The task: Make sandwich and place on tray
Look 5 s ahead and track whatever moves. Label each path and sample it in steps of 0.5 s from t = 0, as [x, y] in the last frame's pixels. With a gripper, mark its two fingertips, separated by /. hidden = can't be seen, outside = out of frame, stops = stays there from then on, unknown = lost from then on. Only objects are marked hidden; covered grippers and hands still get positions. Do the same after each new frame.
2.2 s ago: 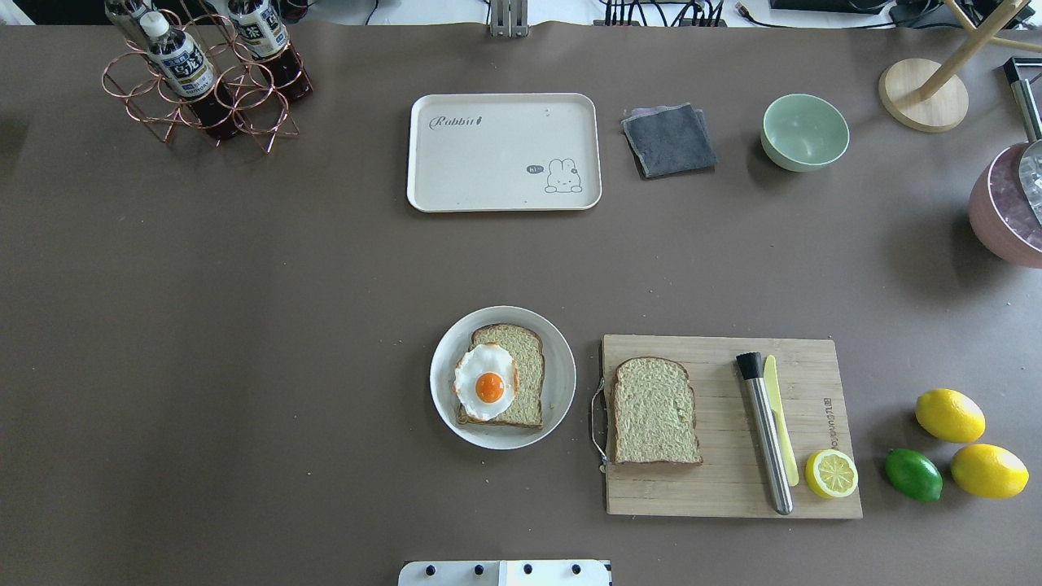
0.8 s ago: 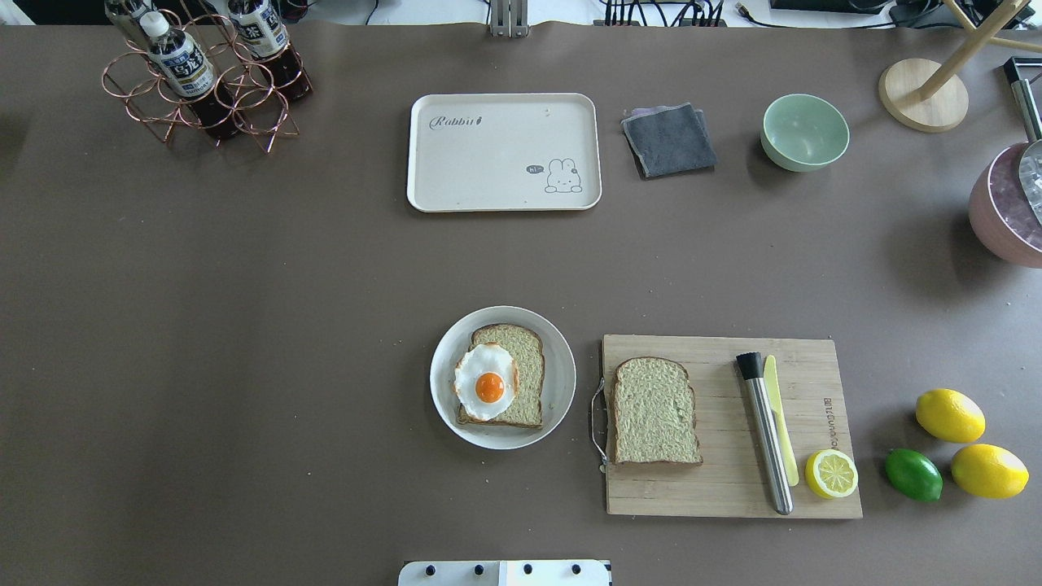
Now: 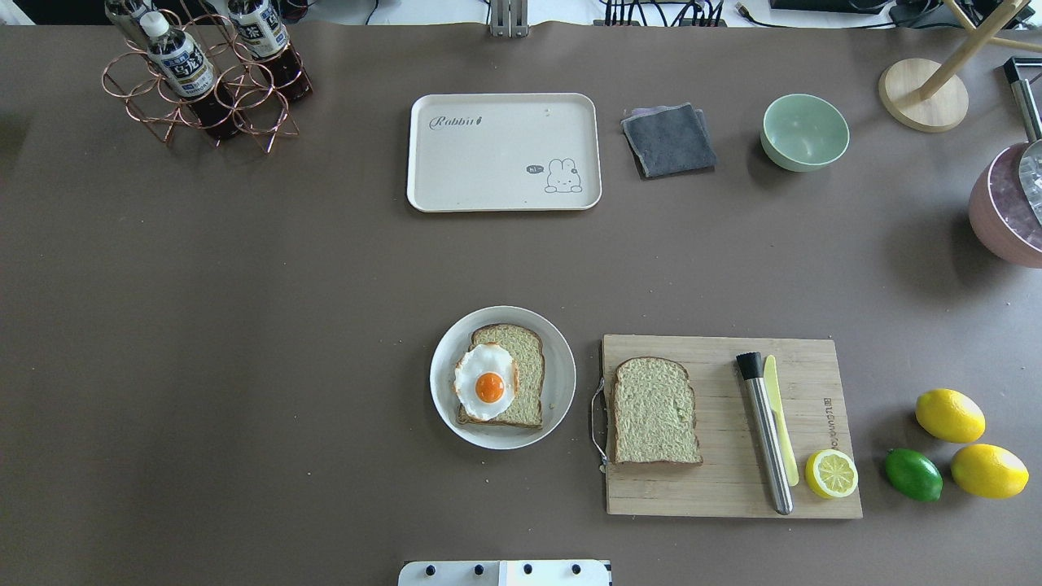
robot's left gripper: outside outside outside outside outside outside outside outside outside [2, 231]/[43, 219] [40, 248]/[74, 226]
robot's right gripper: outside outside outside outside outside outside outside outside outside [1027, 227]/outside [1014, 226]/outside

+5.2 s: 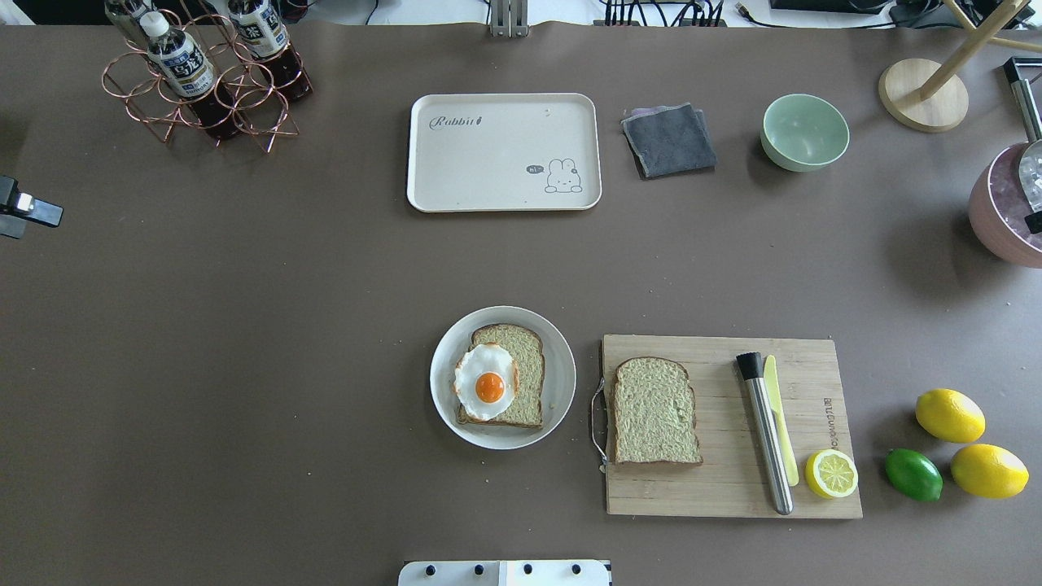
robot's left gripper: [58, 256]/[91, 229] [102, 265]/[135, 227] [115, 259]/[149, 221] [120, 234]/[152, 207] [122, 201]/[158, 186] [122, 186]/[163, 179] [145, 199]/[190, 183] [219, 261]/[266, 230] [261, 300]/[311, 260] [278, 303]/[330, 260] [284, 309]/[335, 267]
robot's right gripper: [1009, 226]/[1037, 224] [969, 210]/[994, 204] [919, 182]/[944, 176] [895, 181]/[920, 173] [835, 172]/[867, 160] [763, 172]/[800, 168] [717, 188]/[755, 191] [712, 185]/[751, 194] [691, 211]/[730, 229] [667, 286]/[709, 304] [687, 369]/[729, 381]

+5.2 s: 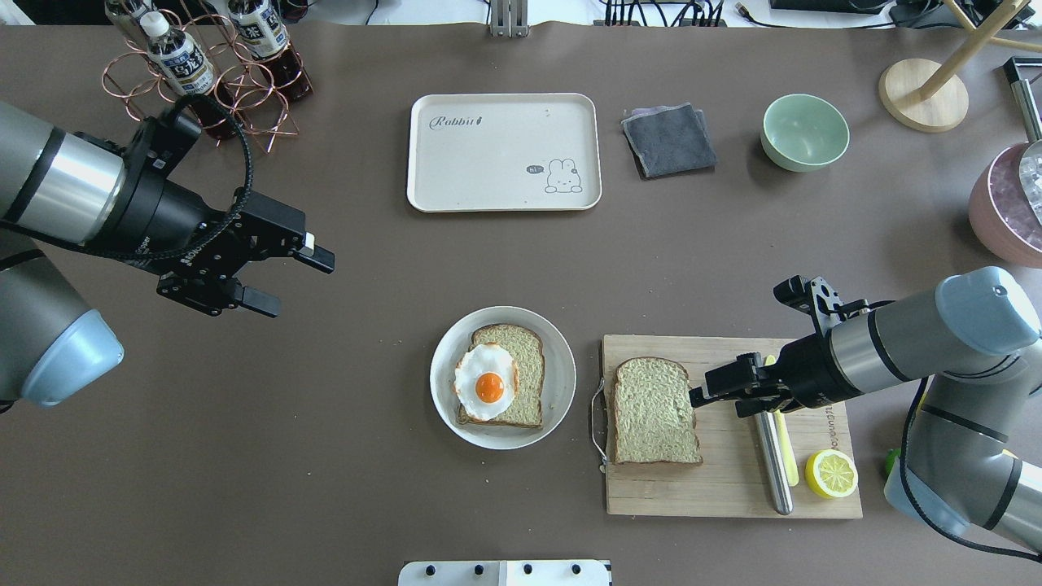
plain bread slice: [654, 412] [654, 412] [654, 412] [654, 412] [646, 397] [636, 380] [602, 363] [515, 370] [492, 369] [490, 365] [495, 359]
robot's right gripper: [692, 389]/[734, 399] [686, 418]/[724, 420] [678, 416]/[712, 417] [673, 413]/[701, 415] [681, 407]/[683, 408] [678, 386]/[680, 386] [635, 359]/[636, 360] [555, 369]/[557, 369] [516, 372]/[518, 373] [527, 365]/[529, 365] [531, 342]/[549, 348]

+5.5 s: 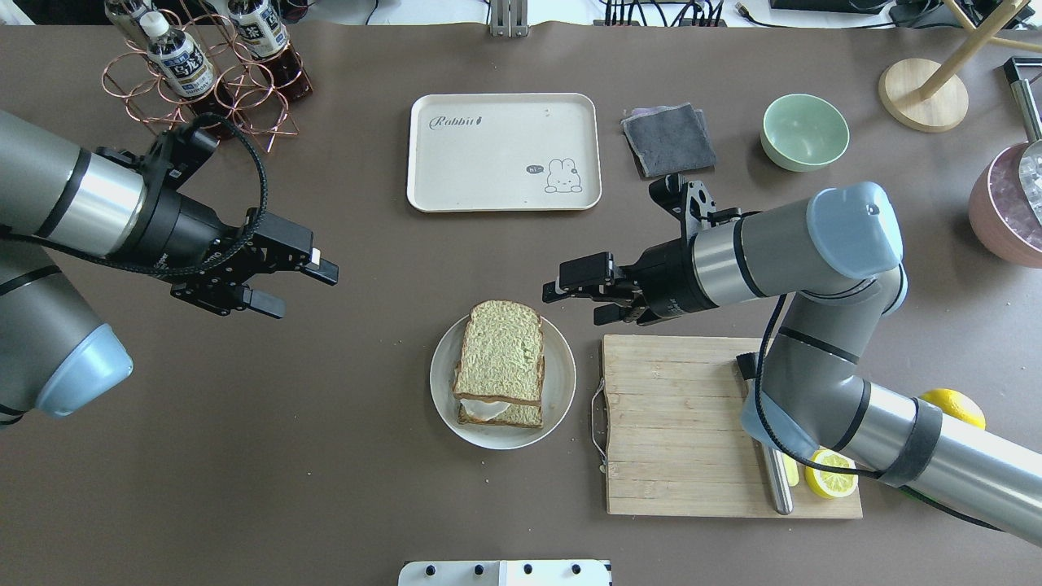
plain bread slice: [500, 353] [500, 353] [500, 353] [500, 353] [500, 353] [500, 353] [502, 349] [505, 345] [508, 341] [504, 306] [500, 266]
round white plate: [503, 378] [503, 378] [503, 378] [503, 378] [503, 378] [503, 378] [506, 375] [508, 371] [511, 368] [507, 333] [503, 292]
bread slice with egg topping: [502, 376] [502, 376] [502, 376] [502, 376] [502, 376] [502, 376] [505, 373] [508, 370] [511, 367] [508, 333] [505, 294]
fried egg: [487, 381] [487, 381] [487, 381] [487, 381] [487, 381] [487, 381] [489, 378] [492, 375] [495, 372] [493, 338] [490, 299]
robot's left gripper: [289, 315]/[339, 282] [326, 369]/[378, 345] [372, 405]/[420, 388] [393, 392]/[433, 378] [416, 380]/[447, 369] [424, 381]/[446, 374] [433, 391]/[450, 386] [441, 388]/[443, 388] [444, 382]/[446, 382] [439, 336]/[441, 335] [443, 270]/[445, 269]
robot's right gripper: [541, 303]/[585, 322] [619, 266]/[662, 291] [663, 252]/[704, 277] [672, 256]/[712, 280] [673, 259]/[713, 281] [671, 261]/[712, 283] [671, 262]/[711, 284] [671, 262]/[711, 284] [671, 263]/[711, 284] [677, 246]/[717, 269] [689, 207]/[728, 233]

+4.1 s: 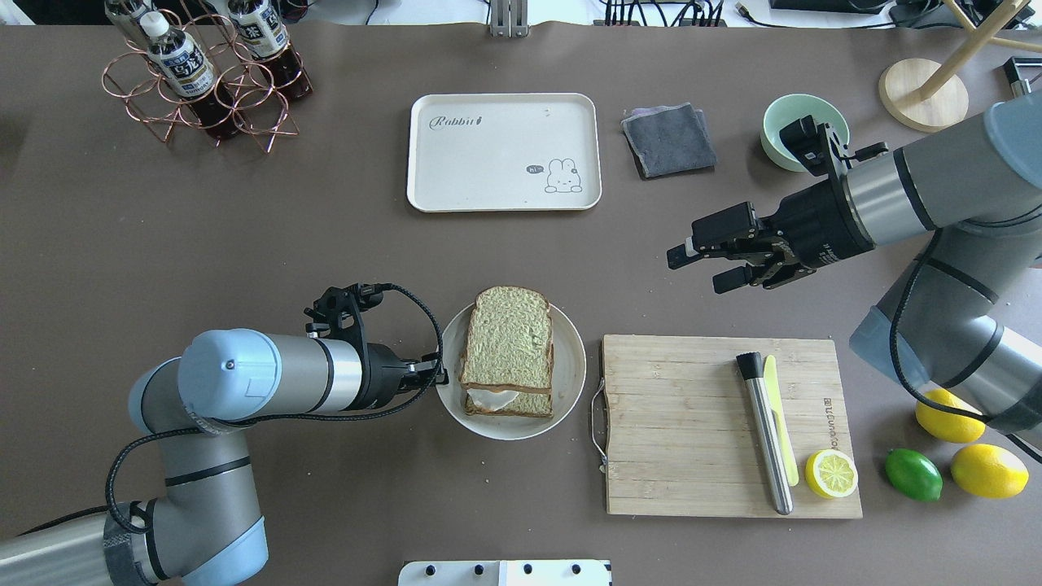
plain bread slice: [508, 340] [504, 300] [499, 258] [490, 195] [481, 133] [487, 124] [492, 126] stops
round white plate: [511, 368] [507, 327] [502, 283] [495, 218] [487, 153] [492, 143] [498, 147] [505, 149] stops
bread slice with egg topping: [511, 366] [508, 327] [504, 285] [497, 222] [491, 159] [495, 150] [500, 153] [507, 154] stops
fried egg: [495, 371] [492, 332] [490, 290] [485, 226] [481, 162] [485, 153] [490, 155] [497, 155] stops
robot's left gripper: [444, 379]/[446, 378] [438, 326]/[440, 325] [444, 261]/[446, 260] [437, 202]/[439, 201] [435, 179]/[437, 177] [442, 183]/[444, 182] [454, 192]/[455, 190] [445, 198]/[462, 179] [431, 203]/[469, 162] [422, 215]/[461, 172] [394, 219]/[442, 172]
robot's right gripper: [671, 263]/[711, 284] [679, 241]/[718, 265] [690, 202]/[729, 229] [698, 178]/[737, 207] [698, 161]/[737, 192] [695, 154]/[735, 186] [697, 153]/[736, 184] [700, 150]/[739, 182] [702, 147]/[741, 179] [709, 142]/[747, 175] [737, 126]/[774, 161]

